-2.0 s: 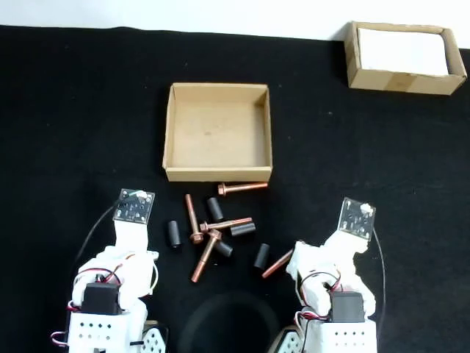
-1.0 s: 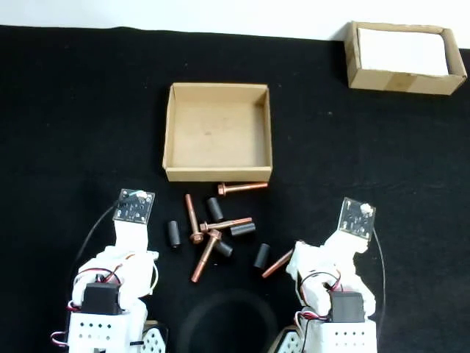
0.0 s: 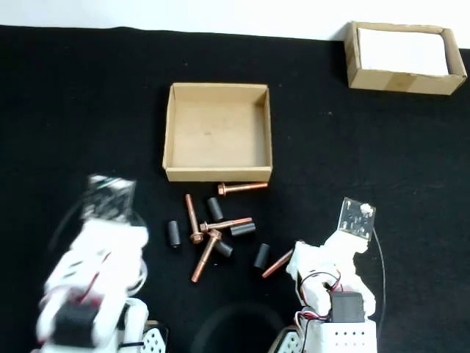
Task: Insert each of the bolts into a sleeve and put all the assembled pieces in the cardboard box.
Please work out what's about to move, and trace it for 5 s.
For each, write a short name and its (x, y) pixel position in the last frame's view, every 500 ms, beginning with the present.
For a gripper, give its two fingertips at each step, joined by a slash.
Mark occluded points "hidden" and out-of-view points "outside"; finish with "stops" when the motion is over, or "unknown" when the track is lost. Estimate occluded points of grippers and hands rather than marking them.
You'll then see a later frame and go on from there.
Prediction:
left gripper: (121, 239)/(129, 240) (111, 227)/(120, 228) (112, 235)/(122, 237) (115, 244)/(124, 245) (134, 246)/(147, 244) (141, 249)/(181, 241) (139, 254)/(179, 249) (137, 259)/(177, 257) (132, 265)/(179, 260) stops
right gripper: (312, 248)/(319, 251) (312, 248)/(319, 251) (307, 239)/(314, 242) (310, 227)/(319, 230) (295, 243)/(304, 243) (322, 229)/(331, 231) (305, 235)/(319, 234) (289, 240)/(307, 238) (256, 256)/(280, 248) (244, 257)/(269, 248) (246, 258)/(271, 250)

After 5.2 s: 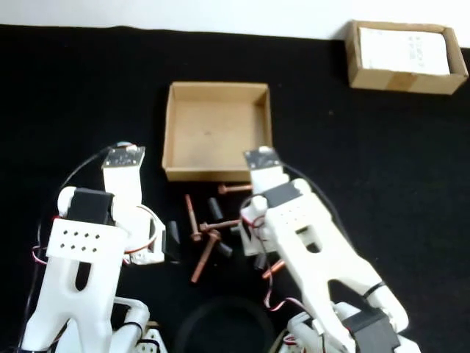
left gripper: (131, 265)/(178, 263) (128, 266)/(176, 263) (124, 267)/(174, 263) (122, 268)/(171, 262) (137, 257)/(179, 257) (184, 240)/(220, 252) (224, 238)/(255, 256) (260, 239)/(286, 263) (276, 242)/(298, 266) (279, 245)/(295, 264) (284, 247)/(293, 259)
right gripper: (250, 259)/(275, 251) (252, 259)/(273, 253) (254, 259)/(270, 255) (259, 247)/(272, 245) (339, 188)/(353, 191) (398, 233)/(410, 243) (413, 268)/(422, 280) (419, 294)/(426, 306) (418, 299)/(426, 312) (416, 296)/(424, 308) (417, 295)/(425, 307)

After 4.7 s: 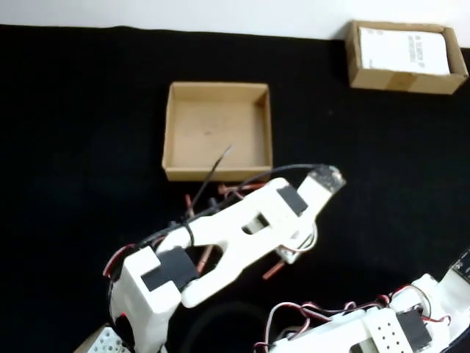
black sleeve: hidden hidden hidden hidden (328, 196) (276, 187) (258, 181) (259, 181) hidden hidden (265, 172)
copper bolt: (286, 260) (284, 254) (286, 229) (273, 159) (221, 113) (187, 141) (229, 125) (254, 136) (254, 154) (256, 170) (266, 168)
left gripper: (281, 246)/(294, 263) (285, 243)/(294, 252) (288, 217)/(296, 226) (270, 153)/(281, 159) (213, 113)/(228, 117) (179, 138)/(196, 144) (222, 121)/(238, 126) (247, 132)/(263, 138) (247, 150)/(262, 157) (241, 167)/(271, 178) (206, 182)/(240, 193)
right gripper: (416, 296)/(424, 308) (416, 291)/(424, 303) (410, 274)/(420, 285) (379, 236)/(393, 243) (316, 196)/(335, 198) (263, 189)/(283, 188) (245, 183)/(265, 179) (247, 183)/(265, 176) (247, 184)/(265, 178) (246, 185)/(265, 179) (251, 173)/(272, 169)

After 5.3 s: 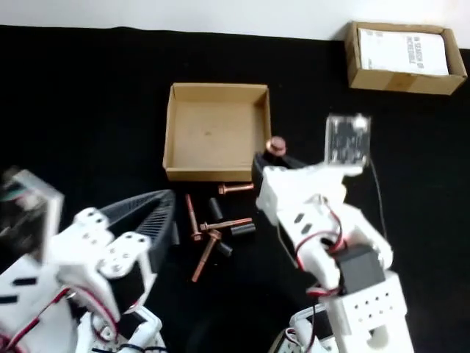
black sleeve: (275, 155) (249, 117) hidden hidden (218, 140) (218, 145) stops
copper bolt: (275, 152) (249, 115) (232, 113) (227, 128) (223, 141) (223, 146) stops
left gripper: (165, 192)/(173, 193) (101, 198)/(108, 199) (67, 205)/(75, 205) (64, 213)/(72, 213) (72, 220)/(80, 218) (72, 220)/(80, 218) (72, 220)/(80, 218) (73, 220)/(81, 218) (73, 220)/(81, 218) (89, 217)/(97, 216) (127, 209)/(137, 209)
right gripper: (258, 154)/(281, 155) (239, 124)/(256, 116) (226, 124)/(236, 111) (221, 148)/(226, 125) (220, 182)/(221, 149) (230, 237)/(232, 212) (236, 246)/(241, 223) (236, 240)/(240, 222) (238, 233)/(241, 217) (252, 227)/(257, 215) (286, 224)/(296, 216)

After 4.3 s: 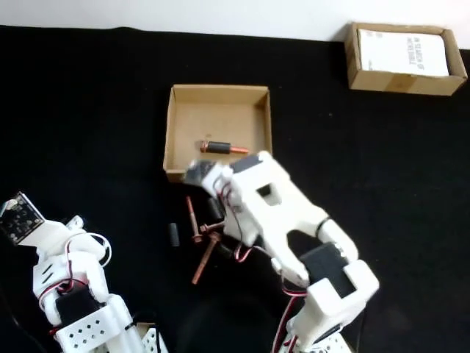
copper bolt: (224, 149) (224, 149) (224, 149) (224, 149) hidden hidden hidden hidden hidden hidden (212, 135)
black sleeve: hidden hidden hidden (351, 218) (369, 220) (369, 220) (367, 223) (365, 226) (364, 228) stops
copper bolt: hidden hidden hidden (243, 190) (243, 190) (243, 187) (243, 187) (242, 187) (235, 187) (218, 187) (212, 185)
shallow cardboard box: (219, 134) (219, 134) (219, 134) (219, 134) (219, 134) (219, 133) (218, 132) (216, 130) (215, 129) (212, 127) (206, 118)
left gripper: (73, 220)/(81, 218) (112, 212)/(121, 212) (150, 204)/(161, 205) (189, 196)/(201, 199) (235, 196)/(261, 190) (231, 196)/(262, 188) (230, 195)/(261, 187) (229, 194)/(260, 187) (223, 193)/(251, 188) (210, 191)/(230, 190) (192, 188)/(225, 180)
right gripper: (239, 229)/(242, 215) (272, 225)/(280, 216) (306, 222)/(319, 217) (340, 218)/(358, 218) (358, 221)/(376, 223) (358, 221)/(376, 223) (356, 224)/(374, 225) (353, 227)/(372, 228) (352, 230)/(370, 229) stops

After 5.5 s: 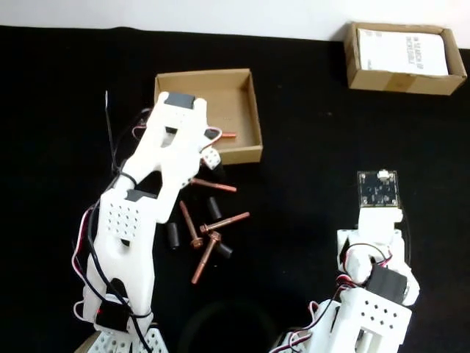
black sleeve: (207, 135) (207, 140) (208, 151) hidden hidden hidden hidden hidden hidden (208, 151) hidden
copper bolt: (212, 135) (211, 140) (211, 151) hidden hidden hidden hidden hidden hidden (211, 151) hidden
black sleeve: (360, 231) (360, 231) (366, 199) (302, 191) (262, 197) hidden hidden (256, 200) (260, 197) hidden (260, 199)
copper bolt: (212, 185) (201, 196) (192, 161) (206, 137) (221, 153) (256, 152) (267, 150) (261, 146) (260, 153) (263, 181) (260, 192)
black sleeve: (213, 207) (202, 220) (202, 220) (202, 220) (202, 220) hidden hidden hidden hidden hidden hidden
left gripper: (186, 192)/(223, 179) (189, 191)/(198, 185) (185, 153)/(196, 149) (200, 127)/(214, 127) (216, 153)/(232, 157) (249, 151)/(266, 159) (259, 149)/(277, 157) (254, 146)/(271, 153) (253, 152)/(269, 159) (257, 182)/(272, 190) (226, 192)/(289, 224)
right gripper: (348, 232)/(366, 232) (348, 232)/(366, 232) (352, 196)/(373, 201) (288, 188)/(309, 190) (249, 197)/(270, 194) (242, 200)/(263, 196) (242, 200)/(264, 195) (242, 200)/(263, 194) (247, 196)/(267, 191) stops

